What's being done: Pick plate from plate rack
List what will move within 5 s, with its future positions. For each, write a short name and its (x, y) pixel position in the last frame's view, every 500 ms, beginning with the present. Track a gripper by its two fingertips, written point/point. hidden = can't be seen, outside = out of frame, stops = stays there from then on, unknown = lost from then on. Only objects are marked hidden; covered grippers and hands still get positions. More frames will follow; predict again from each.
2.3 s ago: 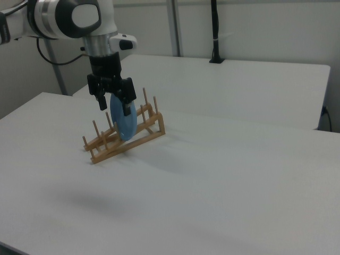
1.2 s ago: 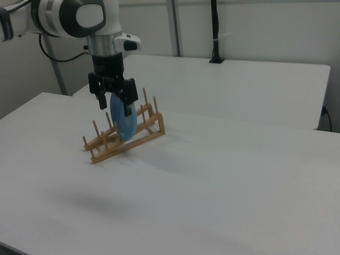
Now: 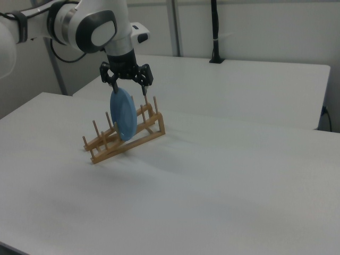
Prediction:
gripper: (145, 94)/(119, 92) (143, 92)/(117, 94) (141, 98)/(118, 101) (139, 98)/(119, 101) (138, 96)/(122, 99) (137, 91)/(123, 94) (132, 82)/(118, 87) (132, 86)/(120, 94) (134, 91)/(124, 97) (137, 94)/(128, 100) (134, 95)/(131, 97)

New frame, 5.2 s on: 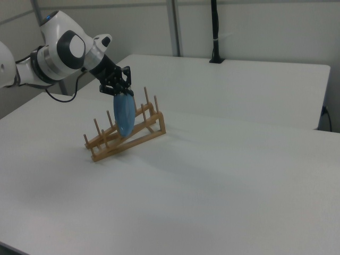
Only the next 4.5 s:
blue plate: (124, 110) (126, 103) (129, 96) (140, 110) (152, 133) (157, 150) (161, 166) (165, 169) stops
gripper: (133, 95)/(131, 96) (131, 85)/(129, 87) (133, 73)/(131, 74) (153, 97)/(151, 97) (180, 143)/(178, 142) (181, 169)/(179, 168) (188, 179)/(185, 177) (214, 184)/(190, 173) (189, 138)/(165, 131) (138, 112)/(115, 108)

